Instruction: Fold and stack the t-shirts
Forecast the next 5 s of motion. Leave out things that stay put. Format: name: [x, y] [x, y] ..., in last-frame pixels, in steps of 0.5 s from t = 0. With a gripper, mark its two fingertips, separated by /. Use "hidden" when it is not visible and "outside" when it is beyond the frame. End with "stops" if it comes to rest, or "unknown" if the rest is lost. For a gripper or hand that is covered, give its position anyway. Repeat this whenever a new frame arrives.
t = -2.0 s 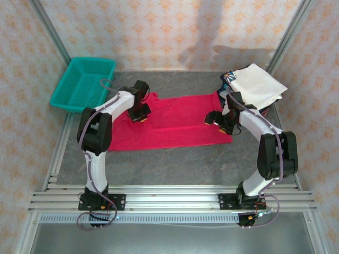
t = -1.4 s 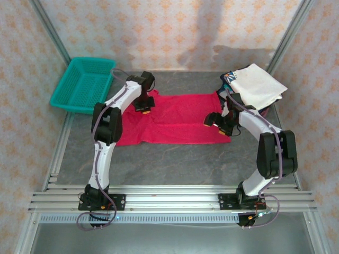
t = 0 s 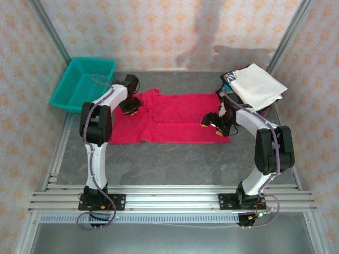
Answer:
red t-shirt: [170, 119] [170, 119] [170, 119] [170, 123] [169, 133] [168, 144] stops
robot's left gripper: [133, 113]/[134, 112] [132, 104]/[140, 102] [117, 122]/[126, 116] [117, 139]/[122, 136] [112, 156]/[119, 152] [106, 171]/[115, 165] [108, 111]/[123, 103] [134, 83]/[148, 81] [131, 89]/[143, 87] [124, 91]/[136, 89] [142, 107]/[151, 106]
robot's right gripper: [203, 125]/[216, 132] [203, 125]/[216, 132] [210, 126]/[222, 132] [220, 132]/[227, 134] [225, 149]/[230, 151] [223, 160]/[230, 162] [220, 114]/[233, 119] [218, 109]/[225, 112] [219, 115]/[225, 117] [223, 115]/[223, 115] [221, 116]/[221, 116]

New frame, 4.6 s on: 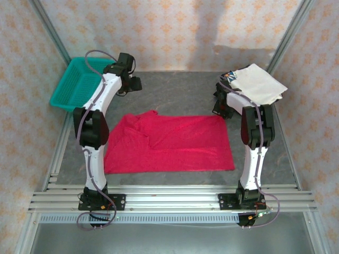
robot's left gripper: [126, 90]/[137, 88] [144, 108]/[153, 107] [147, 112]/[154, 112] [148, 112]/[149, 112] [148, 127]/[148, 127] [143, 131]/[158, 129] [135, 128]/[144, 126] [131, 131]/[139, 130] [135, 129]/[142, 128] [137, 134]/[141, 133] [138, 127]/[138, 127]

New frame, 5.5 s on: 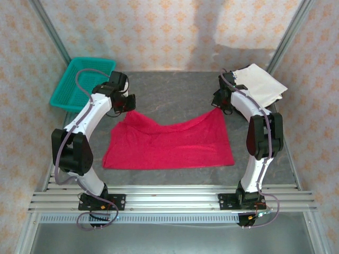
red t-shirt: [169, 143] [169, 140] [169, 133] [170, 130] [170, 133] [171, 137] stops
robot's left gripper: [132, 108]/[132, 108] [134, 109]/[134, 109] [125, 92]/[125, 92] [125, 95]/[125, 95] [121, 115]/[121, 115] [125, 138]/[125, 138] [123, 149]/[123, 149] [114, 151]/[125, 145] [122, 138]/[134, 133] [140, 133]/[149, 132] [148, 139]/[149, 139]
robot's right gripper: [220, 106]/[220, 106] [220, 103]/[220, 103] [222, 89]/[223, 89] [222, 90]/[222, 90] [226, 99]/[226, 99] [229, 110]/[229, 110] [230, 117]/[230, 117] [229, 121]/[236, 122] [212, 110]/[227, 114] [206, 112]/[220, 116] [206, 113]/[220, 116]

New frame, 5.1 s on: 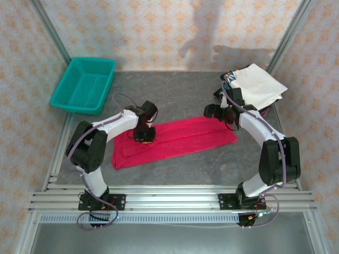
red t-shirt: [171, 140] [171, 140] [171, 141] [172, 138] [174, 125] [159, 125] [153, 128] stops
robot's left gripper: [149, 142]/[150, 142] [148, 154]/[161, 153] [131, 143]/[142, 139] [124, 142]/[133, 139] [135, 104]/[143, 103] [136, 92]/[143, 88] [141, 88]/[150, 83] [134, 74]/[147, 67] [128, 157]/[143, 153] [137, 173]/[149, 170] [139, 175]/[149, 172]
robot's right gripper: [207, 113]/[220, 117] [207, 115]/[220, 119] [207, 118]/[219, 120] [213, 126]/[220, 127] [211, 135]/[217, 137] [177, 152]/[183, 156] [156, 163]/[162, 169] [167, 149]/[178, 156] [172, 162]/[184, 163] [171, 167]/[181, 168] [171, 169]/[181, 169]

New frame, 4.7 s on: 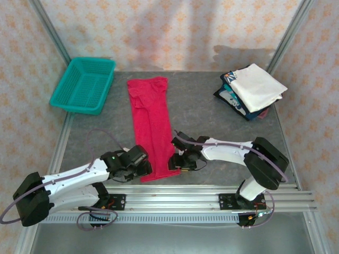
red t-shirt: [152, 127] [152, 127] [152, 127] [151, 130] [151, 128] [150, 122] [149, 119] [148, 116] stops
robot's left gripper: [138, 174]/[149, 170] [141, 175]/[150, 172] [147, 172]/[147, 172] [145, 175]/[145, 175] [147, 170]/[147, 170] [133, 147]/[133, 147] [130, 133]/[130, 133] [133, 121]/[133, 121] [128, 101]/[137, 95] [115, 128]/[128, 120] [126, 151]/[135, 143]
robot's right gripper: [172, 169]/[182, 169] [172, 169]/[181, 170] [177, 170]/[178, 170] [175, 172]/[175, 172] [179, 172]/[179, 172] [172, 135]/[172, 135] [169, 121]/[169, 121] [169, 112]/[170, 113] [164, 92]/[172, 97] [172, 116]/[181, 121] [163, 138]/[170, 142]

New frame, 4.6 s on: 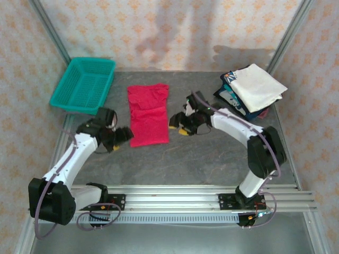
red t-shirt: [148, 114] [148, 114] [148, 114] [148, 114] [149, 118] [149, 131] [149, 131] [149, 131] [150, 130] [150, 128] [150, 127]
robot's left gripper: [119, 144]/[131, 137] [127, 150]/[136, 142] [131, 148]/[136, 143] [131, 139]/[131, 139] [124, 138]/[124, 138] [120, 155]/[120, 155] [124, 138]/[124, 138] [122, 130]/[122, 130] [123, 118]/[123, 118] [126, 113]/[127, 112] [111, 85]/[123, 74]
robot's right gripper: [170, 126]/[179, 131] [162, 138]/[169, 142] [162, 138]/[166, 140] [164, 138]/[164, 138] [165, 136]/[165, 136] [165, 152]/[165, 152] [168, 135]/[168, 135] [167, 125]/[167, 125] [166, 114]/[166, 114] [164, 109]/[167, 111] [170, 98]/[182, 104]

